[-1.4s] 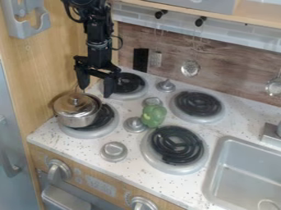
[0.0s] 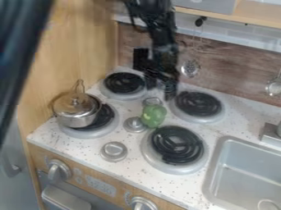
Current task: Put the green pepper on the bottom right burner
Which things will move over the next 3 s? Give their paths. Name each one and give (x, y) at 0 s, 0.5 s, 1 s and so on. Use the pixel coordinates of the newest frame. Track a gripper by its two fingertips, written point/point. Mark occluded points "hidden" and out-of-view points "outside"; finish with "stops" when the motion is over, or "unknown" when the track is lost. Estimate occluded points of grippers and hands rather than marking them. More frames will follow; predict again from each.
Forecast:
green bell pepper: (154, 116) (154, 116) (153, 116) (163, 116) (172, 126) (179, 137) (179, 139)
black robot gripper: (150, 90)/(168, 101) (152, 104)/(169, 113) (151, 112)/(167, 121) (161, 114)/(176, 124) (172, 124)/(186, 136) (180, 134)/(192, 148) (176, 137)/(193, 153)

